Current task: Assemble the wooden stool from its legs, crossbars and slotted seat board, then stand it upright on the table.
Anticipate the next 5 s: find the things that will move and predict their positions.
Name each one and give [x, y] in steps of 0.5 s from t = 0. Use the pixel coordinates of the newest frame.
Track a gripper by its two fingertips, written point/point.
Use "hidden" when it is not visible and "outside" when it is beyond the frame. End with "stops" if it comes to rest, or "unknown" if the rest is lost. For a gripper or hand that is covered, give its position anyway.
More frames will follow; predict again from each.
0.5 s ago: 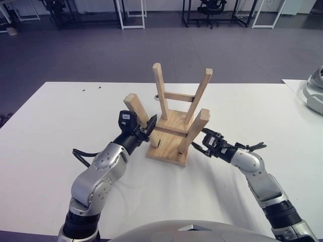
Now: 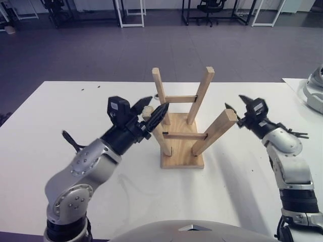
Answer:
wooden stool: [184, 127] [184, 127] [184, 127] [184, 127] [178, 136] [173, 146] [174, 143] [177, 140] [176, 140] [172, 141] [170, 142]
left gripper: [152, 97]/[169, 103] [154, 91]/[170, 98] [156, 85]/[171, 94] [157, 79]/[172, 90] [145, 120]/[155, 133] [133, 162]/[138, 176] [130, 160]/[137, 172] [129, 157]/[138, 167] [127, 144]/[135, 158] [134, 148]/[141, 163] [138, 151]/[144, 166]
right gripper: [239, 95]/[225, 103] [233, 89]/[220, 96] [227, 82]/[216, 89] [221, 75]/[211, 82] [216, 96]/[207, 103] [210, 117]/[203, 125] [215, 139]/[207, 149] [218, 153]/[211, 163] [230, 138]/[224, 151] [218, 146]/[216, 163] [205, 147]/[205, 165]

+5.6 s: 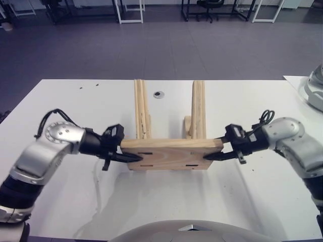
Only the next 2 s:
wooden stool: [171, 138] [182, 161] [183, 156] [184, 150] [185, 144]
left gripper: [140, 151]/[143, 159] [131, 140]/[133, 136] [115, 130]/[122, 127] [99, 120]/[111, 119] [83, 110]/[100, 110]
right gripper: [206, 145]/[203, 157] [239, 148]/[241, 145] [244, 135]/[241, 138] [250, 123]/[242, 130] [255, 110]/[243, 123]

